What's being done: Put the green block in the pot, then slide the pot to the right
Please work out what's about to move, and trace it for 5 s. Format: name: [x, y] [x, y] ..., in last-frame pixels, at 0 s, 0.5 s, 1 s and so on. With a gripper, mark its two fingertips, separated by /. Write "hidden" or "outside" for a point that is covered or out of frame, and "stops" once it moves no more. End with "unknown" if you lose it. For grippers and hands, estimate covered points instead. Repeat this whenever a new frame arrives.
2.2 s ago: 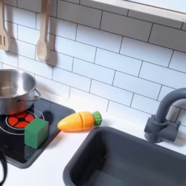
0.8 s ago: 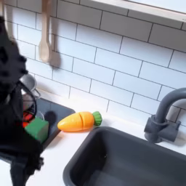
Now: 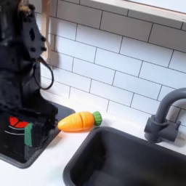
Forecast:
black robot gripper: [0, 133]/[37, 147] [7, 123]/[43, 135] [15, 116]/[48, 128] [19, 114]/[50, 126] [18, 117]/[48, 129] [16, 121]/[45, 133] [16, 128]/[44, 139] [17, 133]/[44, 145] [17, 137]/[44, 149] [18, 139]/[43, 150] [19, 142]/[41, 151]

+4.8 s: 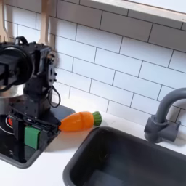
green block: [36, 133] [34, 134] [30, 130] [25, 110] [21, 87] [17, 76] [17, 73] [14, 70] [11, 70] [3, 91] [1, 95]
black robot gripper: [19, 140]/[42, 150] [19, 143]/[38, 151] [15, 139]/[35, 147] [12, 118]/[31, 126] [8, 95]/[27, 102] [5, 83]/[23, 89] [5, 80]/[23, 85] [2, 77]/[19, 83] [0, 76]/[16, 82] [0, 83]/[19, 90] [0, 89]/[19, 97]

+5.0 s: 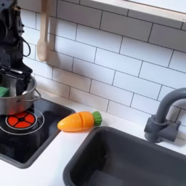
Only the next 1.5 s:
green block: [1, 95] [5, 99] [13, 106] [21, 113]
steel pot: [9, 92] [13, 96] [22, 104] [30, 112]
black robot gripper: [0, 89]/[19, 97] [2, 97]/[25, 105] [11, 105]/[34, 113] [20, 112]/[44, 122]

